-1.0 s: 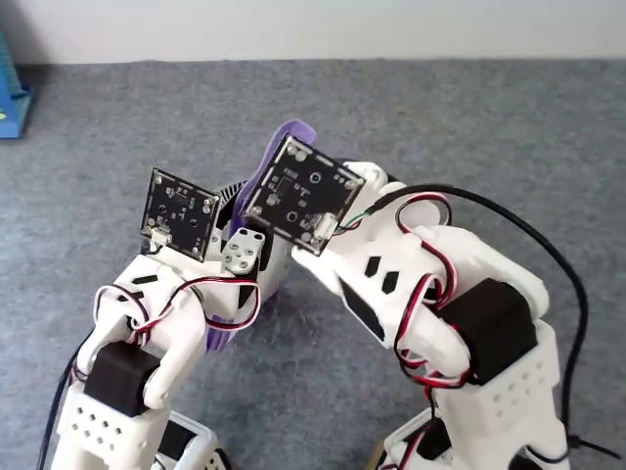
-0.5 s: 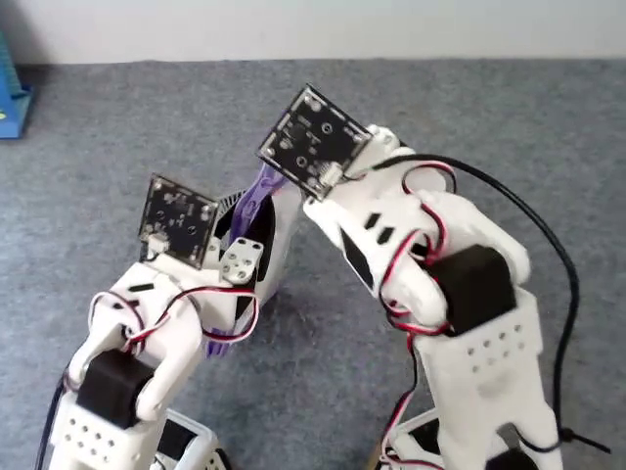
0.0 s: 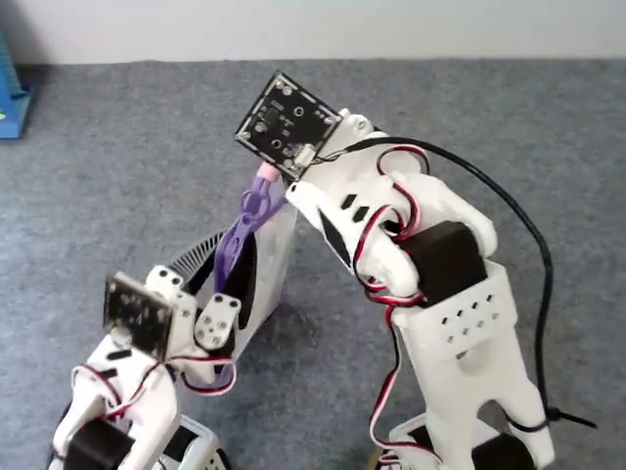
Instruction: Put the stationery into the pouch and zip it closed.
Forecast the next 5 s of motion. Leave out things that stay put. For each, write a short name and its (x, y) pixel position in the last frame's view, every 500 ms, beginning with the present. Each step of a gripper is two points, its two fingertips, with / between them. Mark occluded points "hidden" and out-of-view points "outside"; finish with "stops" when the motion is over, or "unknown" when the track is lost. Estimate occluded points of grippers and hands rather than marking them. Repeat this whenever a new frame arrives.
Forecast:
clear pouch with purple trim: (250, 267) (245, 278) (245, 278) (244, 278) (240, 279) (237, 280) (231, 278) (230, 276) (232, 274) (248, 253) (267, 227)
left gripper: (234, 227)/(252, 233) (217, 257)/(236, 261) (217, 257)/(236, 262) (216, 257)/(235, 263) (213, 261)/(232, 266) (209, 264)/(228, 269) (204, 266)/(224, 271) (203, 266)/(224, 270) (207, 260)/(228, 266) (201, 256)/(241, 267) (191, 253)/(255, 271)
right gripper: (291, 164)/(301, 152) (329, 144)/(339, 133) (337, 190)/(348, 178) (338, 231)/(348, 219) (307, 256)/(316, 245) (275, 282)/(285, 270) (242, 286)/(252, 274) (239, 266)/(248, 254) (262, 219)/(271, 208) (302, 195)/(312, 185) (346, 179)/(355, 170)

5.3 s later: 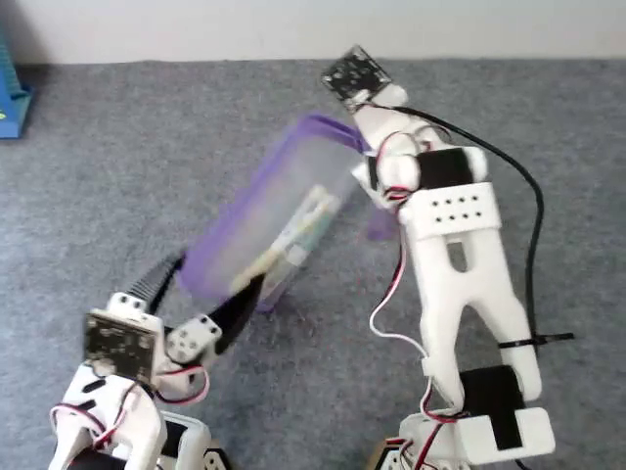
clear pouch with purple trim: (278, 211) (316, 215) (327, 227) stops
yellow pen: (278, 241) (298, 228) (305, 233) stops
pastel white pen: (286, 245) (301, 240) (307, 244) stops
green and white marker: (295, 254) (305, 261) (313, 262) stops
left gripper: (186, 251)/(264, 273) (137, 245)/(225, 253) (144, 260)/(200, 259) (151, 273)/(170, 272) (160, 296)/(174, 296) (166, 315)/(175, 315) (163, 315)/(172, 314) stops
right gripper: (372, 169)/(381, 161) (412, 205)/(432, 195) (433, 243)/(465, 231) (442, 280)/(467, 273) (439, 302)/(456, 299) (436, 321)/(446, 321) (433, 326)/(443, 325) stops

